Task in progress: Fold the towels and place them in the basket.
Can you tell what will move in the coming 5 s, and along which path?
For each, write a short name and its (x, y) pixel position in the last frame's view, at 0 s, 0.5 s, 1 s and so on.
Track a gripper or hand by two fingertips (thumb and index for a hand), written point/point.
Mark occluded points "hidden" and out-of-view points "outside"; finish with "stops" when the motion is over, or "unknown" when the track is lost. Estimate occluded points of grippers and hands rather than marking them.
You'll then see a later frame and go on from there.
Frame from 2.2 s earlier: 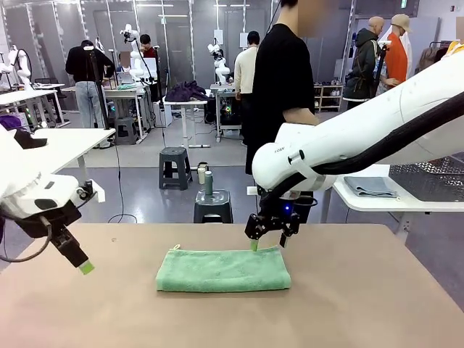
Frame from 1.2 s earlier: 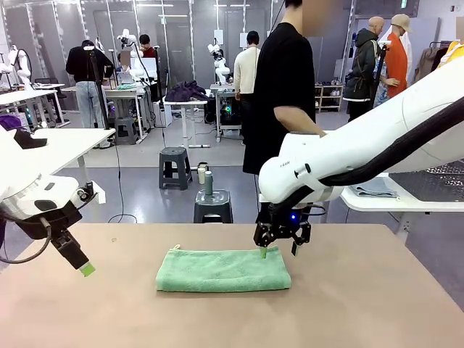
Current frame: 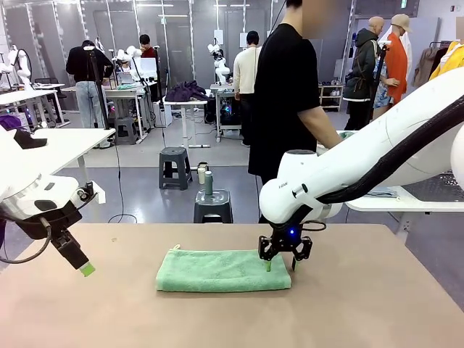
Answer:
green towel: (223, 270) (226, 270) (228, 270) (246, 266) (245, 264) (237, 265) (233, 266) (229, 267) stops
hand on the left: outside outside outside outside outside outside outside (358, 189)/(357, 198) (325, 189)/(318, 196) (315, 184)/(305, 191) (319, 189)/(308, 196)
hand on the right: outside (330, 135)/(331, 142) (341, 136)/(346, 141) outside outside outside outside outside outside outside outside
robot's right gripper: (284, 272)/(277, 272) (279, 270)/(277, 270) (279, 267)/(277, 267) (298, 243)/(296, 243) (278, 231)/(276, 232) (238, 239)/(236, 239) (218, 245)/(215, 245) (228, 241)/(200, 241) (226, 238)/(198, 237) stops

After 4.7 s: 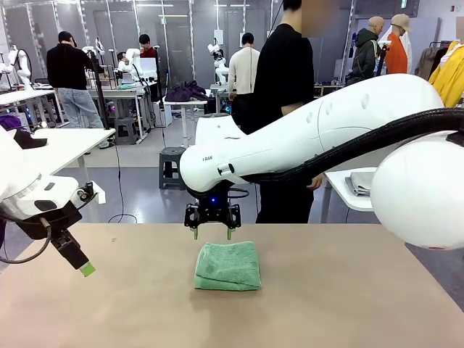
green towel: hidden hidden hidden hidden (337, 102) (316, 129) (303, 137) (289, 144) (280, 149) (273, 154) (265, 158)
hand on the left: (319, 181)/(310, 189) (318, 194)/(307, 201) (312, 204)/(301, 211) (316, 206)/(306, 213) outside (315, 118)/(312, 128) (307, 117)/(305, 128) (294, 122)/(291, 132) (284, 127)/(282, 136) (277, 131)/(274, 141) (270, 137)/(268, 146)
hand on the right: outside outside outside (353, 84)/(356, 90) (337, 70)/(341, 74) (322, 103)/(324, 110) (308, 115)/(305, 125) (295, 121)/(286, 132) (285, 126)/(276, 137) (275, 132)/(268, 141) (270, 135)/(263, 144)
robot's right gripper: (227, 238)/(197, 236) (227, 238)/(197, 236) (232, 235)/(201, 232) (273, 249)/(242, 238) (276, 261)/(249, 245) (272, 274)/(247, 255) (264, 270)/(242, 251) (250, 267)/(237, 254) (245, 265)/(236, 255) (240, 260)/(238, 259) (239, 260)/(238, 259)

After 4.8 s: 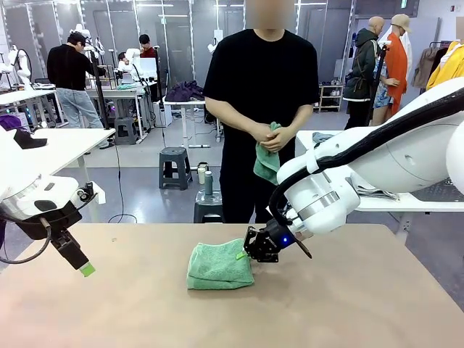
green towel: (220, 265) (255, 265) (290, 265) (344, 265) (365, 266) stops
green towel: (268, 157) (260, 160) (251, 164) (241, 169) (224, 185) (226, 202) (230, 217) (232, 219) (232, 218) stops
hand on the left: (272, 134)/(270, 144) (267, 141)/(265, 150) (262, 148)/(260, 157) (229, 160)/(227, 168) (196, 173)/(194, 181) (192, 187)/(190, 194) (193, 193)/(190, 200) (195, 194)/(192, 200) (194, 191)/(192, 198) (193, 188)/(190, 196) (191, 185)/(189, 193)
hand on the right: (269, 135)/(262, 144) (271, 136)/(264, 146) (273, 136)/(265, 148) (251, 137)/(245, 145) (236, 151)/(231, 161) (239, 174)/(237, 182) (246, 190)/(247, 200) (250, 192)/(252, 202) (253, 189)/(253, 198) (255, 185)/(255, 195) (257, 182)/(256, 191)
robot's left gripper: (89, 272)/(77, 253) (89, 272)/(77, 253) (89, 273)/(77, 253) (89, 273)/(77, 253) (89, 273)/(77, 253) (89, 273)/(77, 253) (89, 273)/(77, 253) (89, 273)/(77, 253) (89, 273)/(77, 253) (89, 273)/(77, 253) (64, 240)/(50, 227)
robot's right gripper: (239, 260)/(238, 259) (242, 259)/(241, 257) (305, 257)/(303, 256) (364, 259)/(362, 258) (388, 261)/(377, 256) (397, 261)/(383, 255) (404, 250)/(377, 242) (407, 253)/(380, 244) (407, 252)/(380, 244) (407, 252)/(380, 243) (396, 208)/(372, 212)

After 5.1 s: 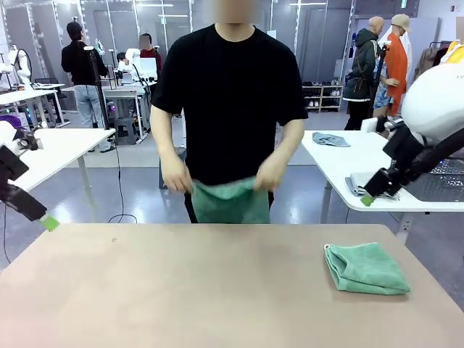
green towel: (231, 215) (220, 194) (210, 289) stops
hand on the left: (191, 184)/(188, 193) (164, 144)/(160, 158) (171, 238)/(166, 252) (171, 234)/(164, 250) (180, 223)/(175, 237) (180, 212)/(180, 222) (165, 215)/(162, 226) (178, 214)/(175, 224) (191, 213)/(188, 222) (248, 199)/(244, 209) outside
hand on the right: (257, 181)/(257, 190) (265, 138)/(264, 147) (259, 249)/(262, 256) (258, 246)/(262, 254) (257, 225)/(261, 237) (261, 205)/(263, 214) (261, 195)/(262, 205) (261, 191)/(263, 200) (262, 186)/(263, 195) outside outside
robot's left gripper: (56, 231)/(42, 220) (59, 219)/(43, 209) (62, 220)/(47, 209) (62, 220)/(46, 209) (62, 220)/(46, 209) (62, 220)/(46, 209) (62, 220)/(46, 209) (62, 220)/(46, 209) (60, 253)/(64, 222) (87, 297)/(104, 257) (96, 297)/(111, 258)
robot's right gripper: (390, 198)/(367, 205) (358, 198)/(338, 213) (357, 203)/(337, 219) (356, 203)/(337, 220) (356, 203)/(337, 220) (356, 203)/(337, 220) (357, 203)/(337, 220) (356, 203)/(337, 220) (324, 207)/(317, 238) (291, 245)/(292, 279) (289, 254)/(290, 289)

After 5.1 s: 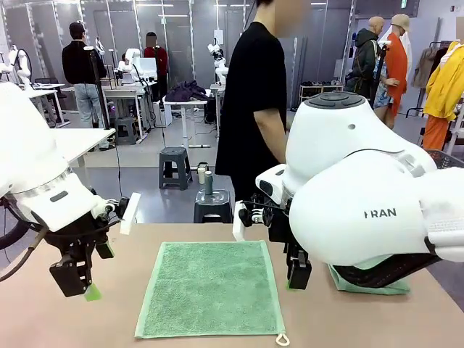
blue-gray towel: hidden hidden (342, 133) (341, 130) (331, 130) (332, 139) (329, 150) (366, 123) (350, 142) (337, 153) (338, 152)
hand on the left: outside outside (328, 152)/(324, 162) (331, 136)/(328, 144) (334, 115)/(334, 123) (342, 116)/(340, 124) (334, 137)/(328, 144) (373, 100)/(373, 108) (344, 130)/(342, 140) (342, 146)/(339, 155) (358, 151)/(354, 160)
hand on the right: outside outside (331, 120)/(330, 127) (332, 108)/(333, 114) (326, 104)/(330, 109) outside (321, 134)/(322, 141) (350, 91)/(354, 96) outside (326, 129)/(328, 136) outside
robot's left gripper: (95, 297)/(110, 258) (112, 320)/(125, 284) (131, 345)/(141, 312) outside/(148, 316) outside/(149, 319) outside/(149, 319) (145, 340)/(146, 336) (146, 340)/(148, 332) (146, 338)/(147, 333) (147, 328)/(148, 323) (148, 322)/(149, 318)
robot's right gripper: (289, 254)/(290, 289) (286, 275)/(287, 309) (277, 301)/(278, 336) (275, 314)/outside (273, 320)/outside (275, 322)/outside (273, 336)/(274, 346) (272, 332)/(272, 345) (271, 337)/(271, 339) (269, 326)/(269, 327) (267, 316)/(267, 317)

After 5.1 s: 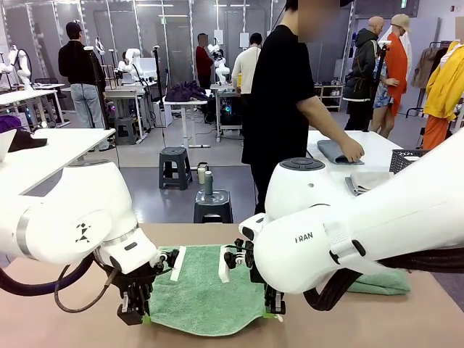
green towel: (210, 288) (211, 278) (211, 270) (210, 267) stops
hand on the left: (361, 153)/(356, 162) outside outside outside outside (290, 201)/(278, 207) outside outside outside outside outside
robot's left gripper: (147, 324)/(149, 319) (148, 320)/(149, 315) (158, 267)/(159, 264) (157, 249)/(158, 247) (158, 241)/(159, 240) (160, 241)/(161, 239) (162, 244)/(164, 242) (160, 247)/(169, 235) (158, 241)/(169, 227) (150, 244)/(161, 226) (128, 262)/(130, 243)
robot's right gripper: (267, 316)/(267, 317) (268, 311)/(268, 312) (265, 255)/(265, 256) (257, 241)/(257, 242) (258, 236)/(258, 237) (256, 235)/(256, 236) (255, 238)/(255, 239) (255, 236)/(256, 247) (252, 227)/(252, 240) (260, 212)/(255, 229) (268, 225)/(249, 234)

